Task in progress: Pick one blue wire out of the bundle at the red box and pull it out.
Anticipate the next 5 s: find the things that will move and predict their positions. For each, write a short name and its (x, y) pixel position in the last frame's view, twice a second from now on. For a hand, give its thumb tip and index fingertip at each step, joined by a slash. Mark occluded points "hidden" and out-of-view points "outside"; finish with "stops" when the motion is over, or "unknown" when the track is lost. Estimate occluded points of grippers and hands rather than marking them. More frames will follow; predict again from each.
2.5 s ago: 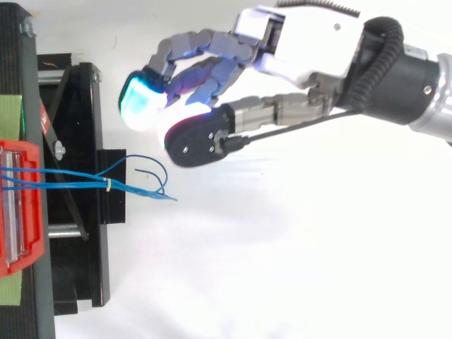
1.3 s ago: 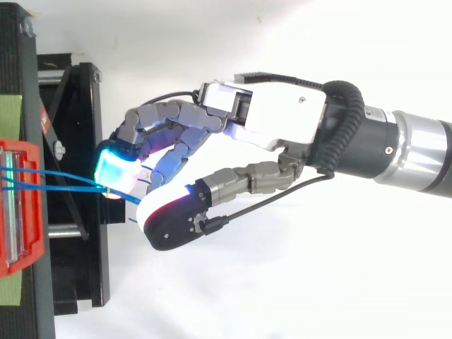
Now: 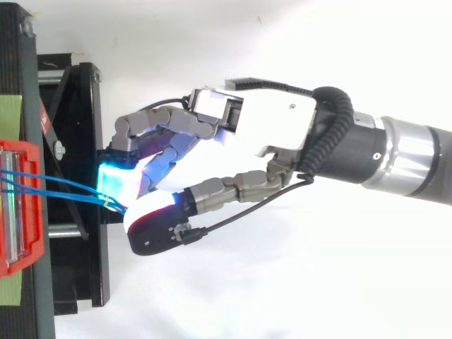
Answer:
blue wire: (88, 190) (89, 201) (89, 208) (90, 212) (92, 214) (95, 217) (95, 222) (99, 216) (102, 210) (105, 205) (107, 205)
blue wire: (86, 198) (87, 210) (88, 217) (89, 220) (91, 222) (92, 226) (93, 232) (96, 227) (100, 223) (102, 219) (105, 220)
blue wire: (88, 197) (89, 210) (89, 219) (91, 226) (94, 230) (99, 233) (98, 239) (101, 234) (104, 229) (106, 225) (108, 226)
small yellow tie: (107, 203) (105, 214) (101, 222) (93, 220) (94, 221) (101, 228) (112, 238) (119, 233) (126, 228) (131, 224) (131, 223)
robot hand with glowing fingertips: (127, 228)/(114, 206) (121, 233)/(105, 225) (115, 238)/(98, 236) (110, 243)/(89, 237) (111, 249)/(89, 240) (112, 251)/(95, 246) (123, 261)/(109, 254) (132, 257)/(115, 247) (141, 254)/(121, 239) (149, 252)/(126, 233) (134, 224)/(125, 232)

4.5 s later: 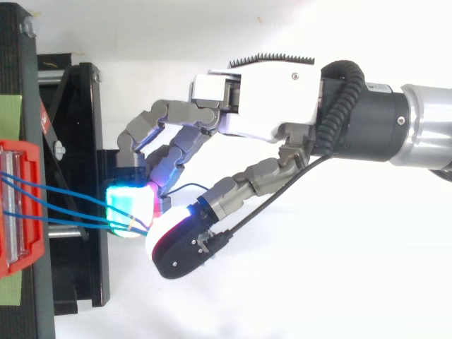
blue wire: (105, 205) (107, 205) (111, 211) (113, 213) (111, 213) (110, 214) (110, 214) (109, 215) (109, 214) (111, 209) (112, 205)
blue wire: (102, 219) (105, 220) (109, 225) (111, 227) (110, 226) (109, 227) (108, 227) (107, 230) (106, 232) (106, 231) (106, 226)
blue wire: (106, 225) (108, 226) (113, 232) (116, 233) (114, 232) (113, 232) (113, 233) (111, 234) (110, 236) (110, 238) (110, 234)
small yellow tie: (131, 224) (131, 223) (134, 228) (139, 230) (139, 229) (140, 230) (140, 230) hidden hidden hidden hidden
robot hand with glowing fingertips: (149, 252)/(126, 233) (134, 224)/(125, 232) (143, 248)/(128, 240) (144, 254)/(131, 243) (141, 253)/(131, 244) (142, 255)/(130, 244) (140, 253)/(128, 244) (133, 244)/(120, 244) (129, 239)/(115, 243) (136, 245)/(116, 242) (134, 235)/(117, 238)

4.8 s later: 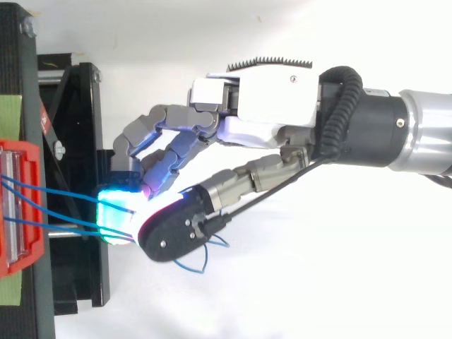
blue wire: (113, 207) (112, 201) (110, 195) (116, 183) (120, 170) (119, 161) (118, 156) (121, 149) stops
blue wire: (106, 228) (107, 224) (107, 219) (114, 206) (120, 193) (119, 190) (107, 200) (89, 211) (84, 214) stops
blue wire: (110, 236) (110, 230) (110, 225) (119, 213) (127, 201) (126, 195) (114, 198) (99, 206) (91, 211) (91, 204) (93, 199)
robot hand with glowing fingertips: (134, 237)/(117, 240) (135, 233)/(119, 236) (135, 230)/(121, 231) (143, 218)/(129, 217) (152, 206)/(138, 201) (160, 196)/(147, 188) (171, 185)/(162, 177) (184, 174)/(176, 166) (185, 169)/(178, 162) stops

